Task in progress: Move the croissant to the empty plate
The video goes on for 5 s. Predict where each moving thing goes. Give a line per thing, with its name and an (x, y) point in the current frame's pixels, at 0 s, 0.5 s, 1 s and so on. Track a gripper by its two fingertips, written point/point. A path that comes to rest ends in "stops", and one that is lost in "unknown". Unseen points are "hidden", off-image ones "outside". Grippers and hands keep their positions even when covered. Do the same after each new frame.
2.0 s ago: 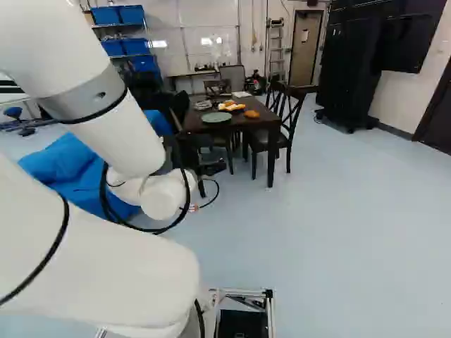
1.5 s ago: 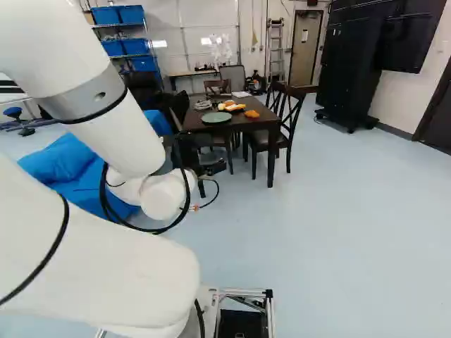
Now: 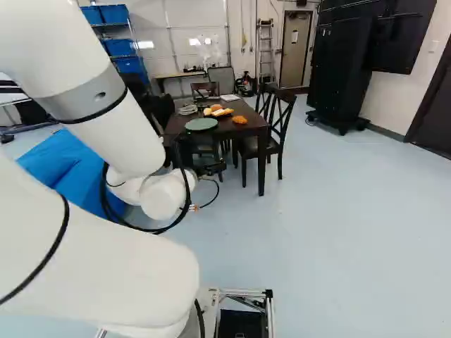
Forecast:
golden croissant: (240, 120) (234, 123) (235, 127) (239, 131) (237, 136) (231, 143) (228, 147) (226, 149) stops
black gripper with red fingertips: (192, 174)/(223, 167) (192, 174)/(223, 167) (192, 174)/(223, 167) (192, 174)/(223, 167) (192, 174)/(223, 167) (192, 174)/(223, 167) (192, 173)/(223, 166) (192, 173)/(223, 166) (192, 172)/(223, 165) (196, 164)/(227, 157) (199, 156)/(231, 149)

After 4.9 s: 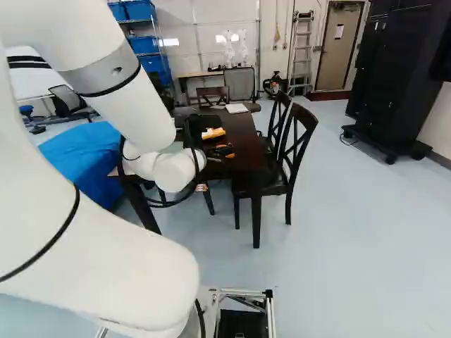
black gripper with red fingertips: (199, 157)/(230, 150) (200, 152)/(233, 145) (201, 149)/(234, 142) (202, 145)/(234, 139) (201, 142)/(234, 135) (200, 142)/(234, 133) (202, 143)/(234, 134) (206, 149)/(237, 137) (207, 151)/(237, 138) (205, 149)/(234, 136) (205, 149)/(233, 136)

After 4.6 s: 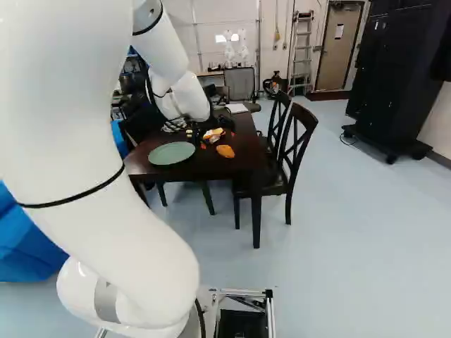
black gripper with red fingertips: (204, 149)/(233, 136) (205, 149)/(234, 136) (206, 149)/(234, 137) (208, 150)/(235, 137) (210, 150)/(236, 137) stops

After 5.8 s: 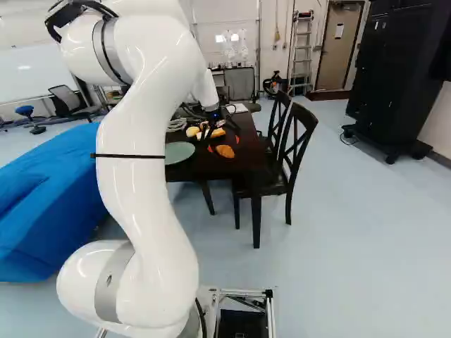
black gripper with red fingertips: (211, 152)/(237, 144) (210, 153)/(237, 144) (211, 151)/(237, 142) (211, 155)/(237, 146) (212, 156)/(237, 148) (212, 157)/(237, 149) (215, 156)/(235, 149) (217, 155)/(233, 150) (220, 154)/(231, 150) stops

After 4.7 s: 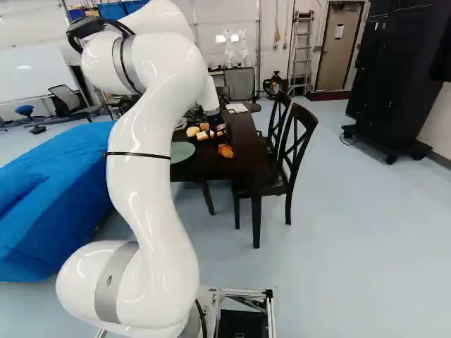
golden croissant: (225, 151) (225, 148) (222, 144) (217, 139) (211, 136) (202, 135) (192, 136) (185, 136) (180, 137) (175, 138) (173, 142)
black gripper with red fingertips: (221, 154)/(230, 150) (220, 151)/(230, 147) (217, 147)/(227, 143) (212, 142)/(222, 138) (206, 139)/(216, 134) (197, 138)/(207, 134) (187, 138)/(197, 134) (180, 139)/(190, 135) (175, 140)/(185, 136) (169, 141)/(180, 137) (167, 144)/(178, 141)

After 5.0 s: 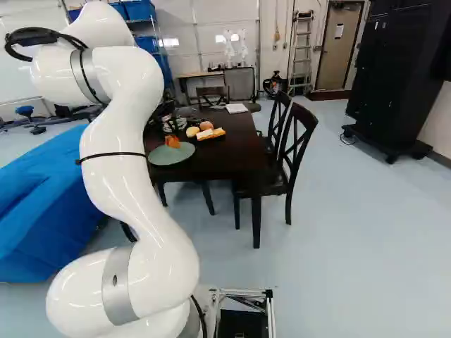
black gripper with red fingertips: (167, 144)/(178, 141) (168, 150)/(179, 146) (168, 151)/(180, 146) (161, 151)/(184, 142) (159, 151)/(185, 142) (158, 149)/(185, 140) (157, 147)/(185, 139) (158, 146)/(187, 140) (159, 146)/(189, 142) stops

